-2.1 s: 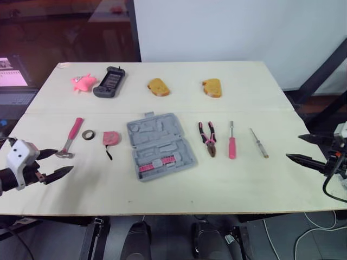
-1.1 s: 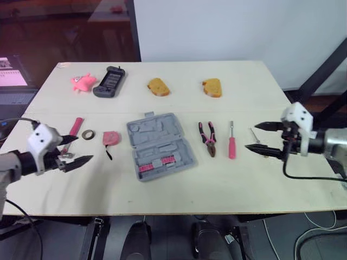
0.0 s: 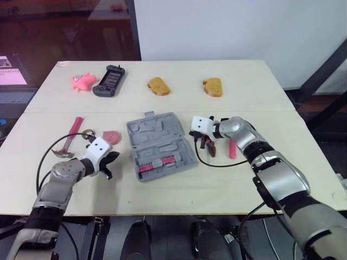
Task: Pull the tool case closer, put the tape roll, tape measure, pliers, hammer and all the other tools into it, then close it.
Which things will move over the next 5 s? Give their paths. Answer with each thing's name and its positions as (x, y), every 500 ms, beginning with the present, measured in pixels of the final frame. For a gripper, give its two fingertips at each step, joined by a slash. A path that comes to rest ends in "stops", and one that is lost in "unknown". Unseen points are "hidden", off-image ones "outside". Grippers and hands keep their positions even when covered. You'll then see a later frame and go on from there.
grey tool case: (161, 147) (161, 147) (160, 150) (161, 153) (163, 156) (163, 165) (162, 168) (164, 168) (164, 167) (165, 170) (165, 176)
left gripper: (118, 153)/(120, 154) (132, 147)/(134, 148) (133, 147)/(135, 148) (135, 150)/(137, 151) (136, 154)/(138, 155) (136, 162)/(138, 164) (132, 162)/(134, 164) (132, 167)/(132, 169) (138, 159)/(140, 160) (138, 164)/(140, 165) (137, 171)/(139, 172)
right gripper: (191, 132)/(189, 134) (184, 138)/(183, 139) (183, 142)/(181, 143) (184, 146)/(182, 147) (187, 149)/(185, 151) (188, 161)/(186, 162) (187, 163)/(185, 164) (189, 164)/(188, 165) (189, 164)/(188, 165) (191, 166)/(189, 167) (191, 170)/(189, 171)

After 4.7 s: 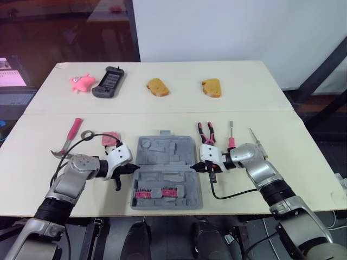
grey tool case: (166, 172) (164, 179) (162, 186) (162, 189) stops
left gripper: (138, 166)/(140, 167) (136, 174)/(138, 175) (134, 181)/(136, 182) (132, 182)/(134, 184) (124, 179)/(127, 182) (76, 167)/(88, 174) (31, 163)/(55, 173) (41, 160)/(65, 167) (62, 143)/(85, 149) (78, 130)/(95, 136) (91, 130)/(101, 135)
right gripper: (191, 166)/(189, 167) (190, 173)/(188, 174) (189, 179)/(187, 181) (190, 181)/(187, 183) (198, 181)/(196, 182) (246, 168)/(240, 176) (279, 152)/(268, 168) (247, 138)/(240, 158) (204, 132)/(203, 159) (204, 131)/(202, 158) (208, 128)/(204, 155)

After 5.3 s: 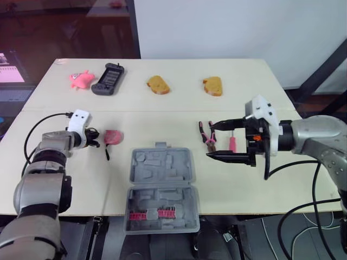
black tape roll: (92, 133) (106, 141) (120, 148) (134, 156) (137, 156) (139, 156) stops
left gripper: (94, 131)/(99, 134) (107, 139)/(112, 144) (119, 148)/(124, 153) (132, 157)/(136, 163) (135, 156)/(139, 162) (138, 154)/(142, 161) (141, 153)/(144, 161) (141, 154)/(144, 161) (141, 154)/(144, 162) (145, 150)/(145, 160) (149, 139)/(152, 148)
right gripper: (209, 127)/(205, 154) (207, 131)/(202, 158) (204, 134)/(199, 162) (201, 138)/(195, 166) (204, 137)/(197, 165) (207, 135)/(199, 163) stops

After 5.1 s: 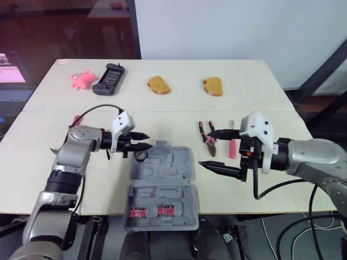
pink tape measure: hidden hidden (113, 137) (113, 137) (114, 137) (117, 137) (117, 137) (117, 137) (116, 137) (113, 151) (107, 173)
left gripper: (150, 137)/(153, 146) (144, 149)/(145, 152) (147, 154)/(148, 157) (125, 150)/(131, 158) (74, 157)/(92, 170) (44, 176)/(66, 183) (72, 150)/(95, 154) (98, 145)/(115, 147) (109, 146)/(117, 146) (110, 161)/(112, 161) (104, 184)/(107, 184)
right gripper: (207, 134)/(198, 162) (207, 133)/(198, 161) (208, 132)/(199, 160) (221, 133)/(211, 157) (252, 144)/(241, 163) (267, 155)/(256, 173) (208, 135)/(204, 164) (206, 135)/(203, 162) (210, 135)/(205, 162) (208, 136)/(204, 164) (203, 139)/(201, 168)

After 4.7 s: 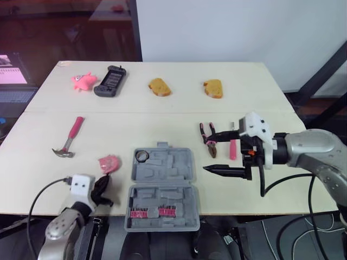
pink tape measure: (109, 164) (106, 178) (106, 178) (106, 178) (106, 178) (106, 178) (111, 173) (123, 159) (135, 145) (159, 152) (165, 153)
left gripper: (107, 175)/(110, 175) (102, 190)/(105, 191) (80, 183)/(100, 196) (97, 165)/(104, 187) (105, 162)/(107, 185) (105, 164)/(108, 186) (110, 160)/(113, 181) (122, 147)/(124, 168) (133, 134)/(134, 155) (159, 141)/(158, 164) (165, 141)/(164, 165)
right gripper: (206, 139)/(203, 167) (202, 139)/(200, 168) (201, 140)/(199, 168) (198, 140)/(196, 170) (202, 138)/(197, 165) (202, 137)/(197, 165) (203, 139)/(198, 166) (205, 147)/(197, 169) (206, 154)/(197, 173) (175, 149)/(175, 156) (166, 150)/(169, 154)

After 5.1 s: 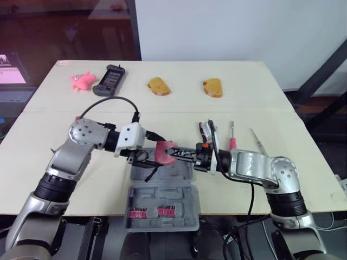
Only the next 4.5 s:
pink tape measure: (165, 153) (190, 158) (213, 184) (212, 191) (215, 191) (215, 191) (215, 191) (211, 186) (202, 173) (192, 160)
left gripper: (166, 141)/(164, 165) (157, 136)/(156, 165) (141, 162)/(142, 192) (139, 166)/(141, 197) (135, 163)/(137, 193) (135, 161)/(135, 191) (134, 160)/(134, 190) (133, 160)/(134, 191) (132, 162)/(137, 192) (132, 165)/(139, 193)
right gripper: (166, 151)/(169, 154) (190, 157)/(192, 159) (212, 181)/(214, 184) (213, 185)/(216, 187) (220, 179)/(224, 187) (221, 177)/(223, 199) (217, 177)/(218, 203) (210, 174)/(210, 198) (201, 163)/(201, 184) (192, 151)/(192, 170)

